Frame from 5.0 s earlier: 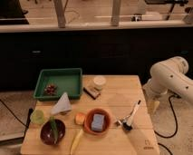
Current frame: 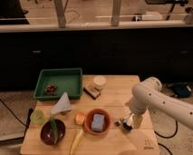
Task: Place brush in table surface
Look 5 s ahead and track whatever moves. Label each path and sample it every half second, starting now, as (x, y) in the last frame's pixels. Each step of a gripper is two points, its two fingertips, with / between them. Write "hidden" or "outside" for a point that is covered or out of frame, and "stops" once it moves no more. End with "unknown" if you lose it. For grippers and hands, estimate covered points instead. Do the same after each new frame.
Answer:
white dish brush with black bristles: (132, 116) (132, 116) (132, 116) (132, 116) (132, 116) (132, 116) (132, 116) (132, 116) (132, 116) (134, 117) (136, 120)
robot's right gripper: (136, 128)/(126, 107) (136, 130)/(127, 110) (136, 131)/(128, 111) (137, 131)/(128, 112) (138, 131)/(129, 112) (139, 132)/(130, 112) (139, 132)/(131, 112) (140, 131)/(132, 112) (140, 130)/(130, 112) (137, 128)/(131, 116) (134, 123)/(133, 121)

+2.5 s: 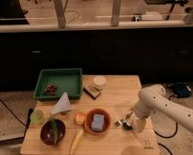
white dish brush with black bristles: (132, 116) (132, 116) (132, 116) (132, 116) (134, 117) (136, 120) (136, 117) (137, 112) (132, 108) (132, 107) (132, 106)
robot's right gripper: (139, 132)/(130, 112) (139, 132)/(131, 112) (140, 131)/(132, 112) (140, 130)/(130, 112) (137, 128)/(131, 116) (134, 123)/(133, 121) (134, 121)/(133, 120) (133, 116)/(133, 115) (129, 112)/(128, 111) stops

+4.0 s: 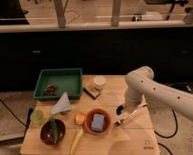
white dish brush with black bristles: (132, 108) (132, 107) (132, 106) (133, 107) (133, 109) (132, 113) (131, 119) (130, 125) (131, 128) (131, 130) (132, 130)
robot's right gripper: (129, 112)/(128, 111) (128, 111)/(127, 110) (129, 111)/(128, 110) (130, 111)/(129, 110) (130, 113)/(130, 112) (129, 118)/(128, 116) (127, 123)/(127, 122) (128, 128)/(127, 127) (128, 131)/(128, 130) (128, 133)/(128, 132) (131, 139)/(126, 127)

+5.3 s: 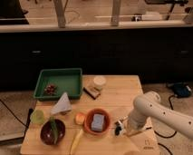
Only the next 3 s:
white dish brush with black bristles: (132, 130) (131, 138) (132, 139) stops

